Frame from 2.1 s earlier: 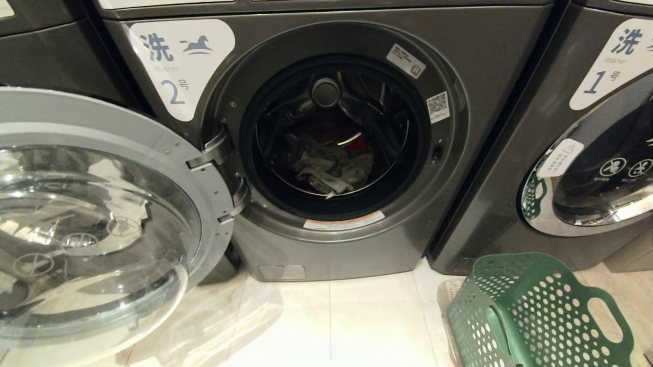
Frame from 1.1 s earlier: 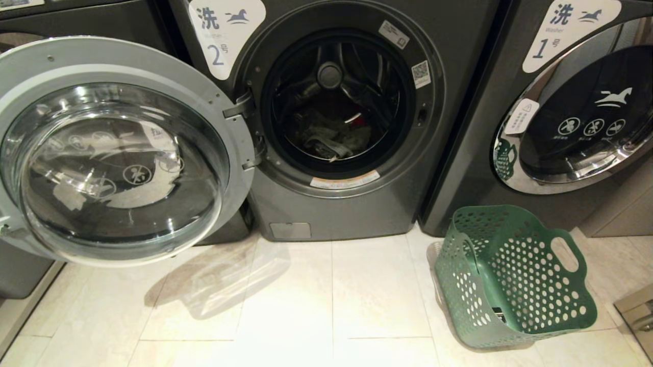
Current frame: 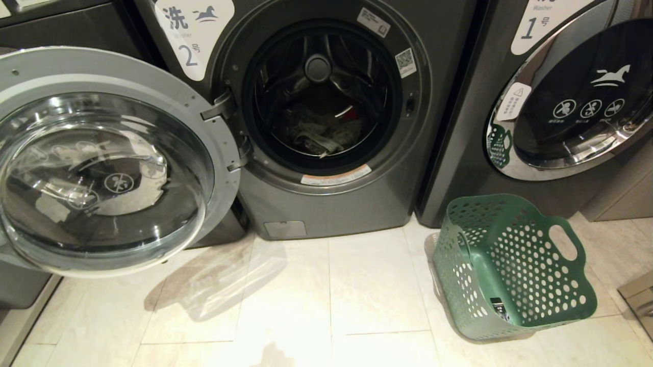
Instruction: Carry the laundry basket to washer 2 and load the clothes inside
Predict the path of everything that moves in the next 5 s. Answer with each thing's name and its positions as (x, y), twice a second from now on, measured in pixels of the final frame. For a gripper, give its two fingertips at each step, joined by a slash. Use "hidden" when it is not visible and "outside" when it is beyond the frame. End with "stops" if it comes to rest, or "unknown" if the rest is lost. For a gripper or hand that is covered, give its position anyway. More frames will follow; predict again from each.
round glass washer door: (98, 160) (116, 146) (117, 148) (117, 148) (117, 148) (108, 162) (86, 193) (81, 201) (69, 223) (66, 229) (66, 229)

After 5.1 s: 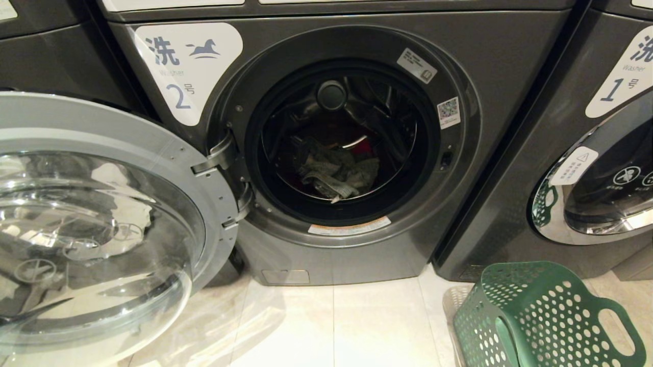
round glass washer door: (66, 229) (66, 229) (66, 229) (66, 229) (66, 229) (69, 223) (76, 210) (82, 198) (86, 193) (86, 193) (85, 201)

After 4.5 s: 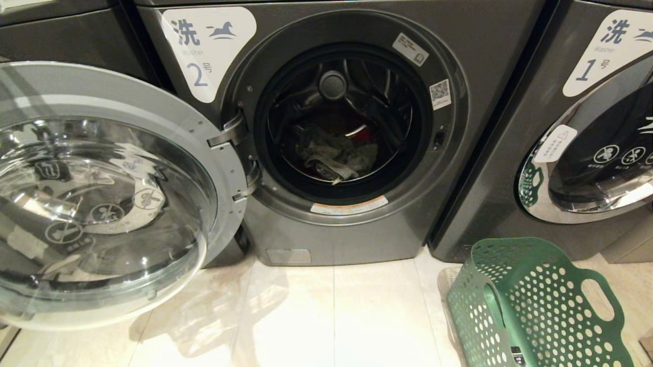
round glass washer door: (86, 193) (85, 201) (85, 209) (89, 222) (132, 247) (239, 232) (330, 192) (353, 150) (354, 141) (354, 147) (354, 158)
robot's left gripper: outside outside outside outside (34, 131)/(36, 129) (119, 73)/(120, 70) (122, 114)/(123, 112) outside outside outside outside
robot's right gripper: outside outside outside outside outside outside outside outside outside (560, 279)/(561, 278) (432, 253)/(433, 252)

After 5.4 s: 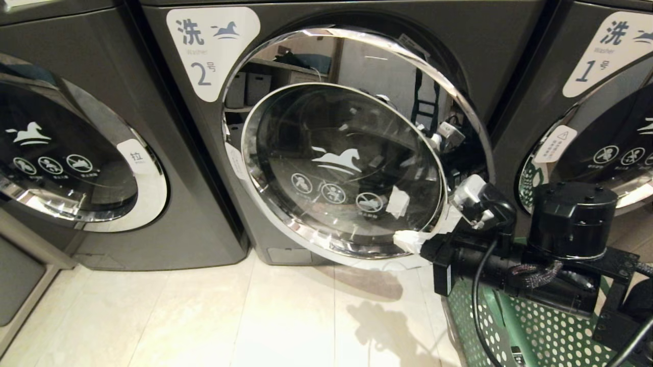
round glass washer door: (357, 148) (354, 129) (353, 126) (352, 125) (348, 122) (344, 119) stops
robot's right gripper: (406, 228)/(407, 227) (439, 207)/(440, 206) (468, 176)/(470, 175) (462, 165)/(464, 164) (448, 150)/(450, 150) (445, 140)/(446, 140) (458, 173)/(459, 173) (519, 275)/(521, 274) (607, 366)/(609, 365) outside outside

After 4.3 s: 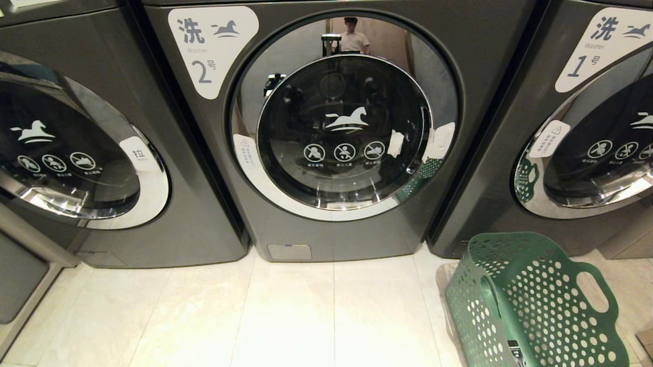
round glass washer door: (346, 117) (346, 117) (346, 117) (346, 117) (346, 117) (346, 119) (346, 128) (346, 138) (345, 141) (344, 169) (344, 199)

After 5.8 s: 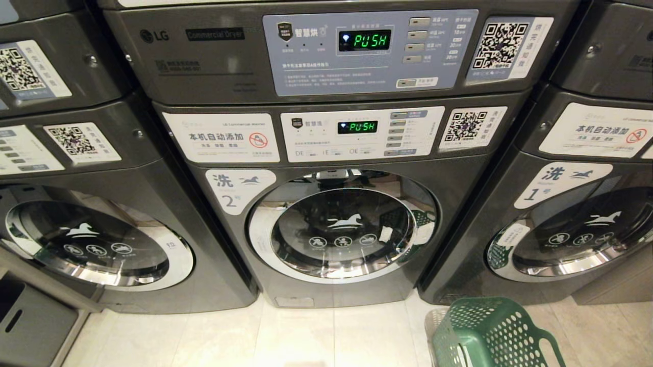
robot's right gripper: outside outside outside (595, 267)/(596, 265) (470, 230)/(471, 228) (425, 144)/(426, 144) (404, 141)/(406, 140) (400, 140)/(402, 140) (401, 138)/(403, 137) (408, 136)/(410, 135) (411, 128)/(413, 127)

